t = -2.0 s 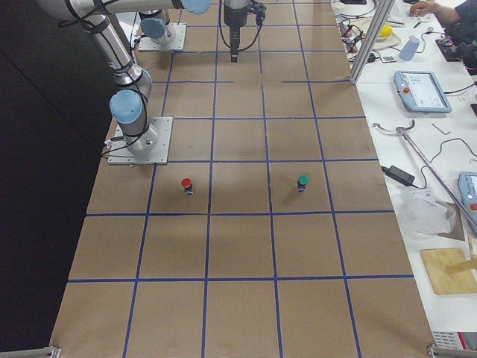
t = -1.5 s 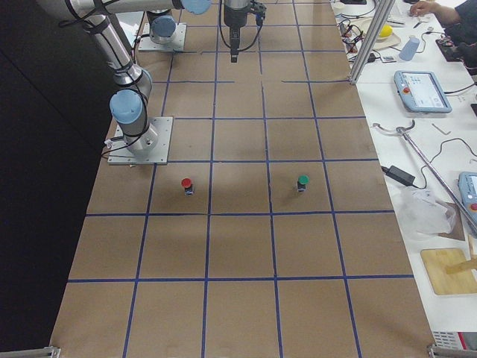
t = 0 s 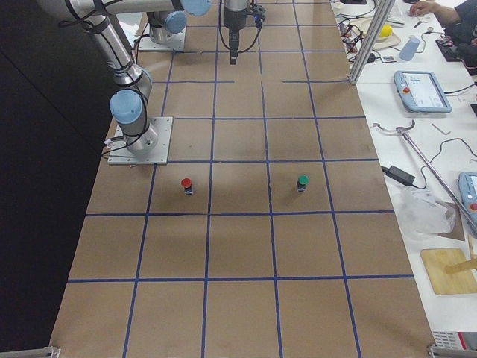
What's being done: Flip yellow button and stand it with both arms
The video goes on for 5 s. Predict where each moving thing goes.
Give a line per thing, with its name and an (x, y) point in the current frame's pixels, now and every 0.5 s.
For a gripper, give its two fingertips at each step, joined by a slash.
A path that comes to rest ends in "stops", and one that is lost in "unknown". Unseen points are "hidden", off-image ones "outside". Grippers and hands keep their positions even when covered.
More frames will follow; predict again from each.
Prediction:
robot's left gripper: outside/(243, 6) (250, 3)/(243, 8) (247, 3)/(243, 5) (248, 1)/(245, 2) (248, 3)/(246, 2) (244, 1)/outside outside outside stops
robot's right gripper: (233, 50)/(233, 64) (233, 50)/(233, 64) (233, 51)/(233, 64) (233, 51)/(233, 64) (233, 51)/(233, 65) (236, 54)/(233, 68) (241, 51)/(232, 69) (248, 33)/(231, 49) (257, 8)/(236, 23) (260, 1)/(238, 12) outside/(233, 8)

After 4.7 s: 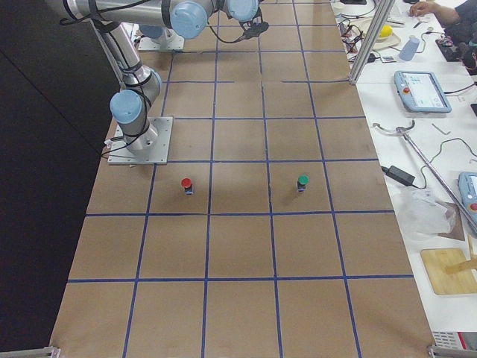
yellow push button: hidden hidden hidden hidden hidden hidden hidden hidden (228, 100) (227, 139) (239, 159)
robot's left gripper: outside outside outside outside outside outside (238, 3)/outside (241, 16)/(241, 6) (252, 2)/(250, 4) outside outside
robot's right gripper: (258, 0)/(237, 11) outside/(232, 7) outside/(232, 3) outside/(235, 1) outside outside (252, 15)/(242, 20) (247, 50)/(239, 58) (238, 100)/(233, 108) (236, 130)/(234, 139) (248, 150)/(249, 158)

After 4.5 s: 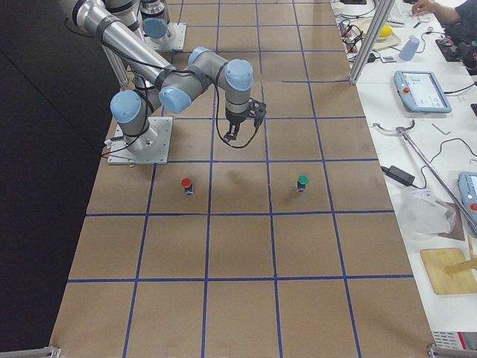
yellow push button: (227, 139) (239, 160) (248, 176) (246, 179) (244, 183) stops
robot's right gripper: (236, 130)/(234, 139) (248, 150)/(249, 158) (254, 167)/(257, 175) (255, 167)/(258, 175) (248, 174)/(251, 182) (244, 173)/(248, 184) (242, 166)/(247, 184) (242, 142)/(245, 162) (240, 94)/(240, 112) (228, 59)/(228, 75) (232, 52)/(232, 67)

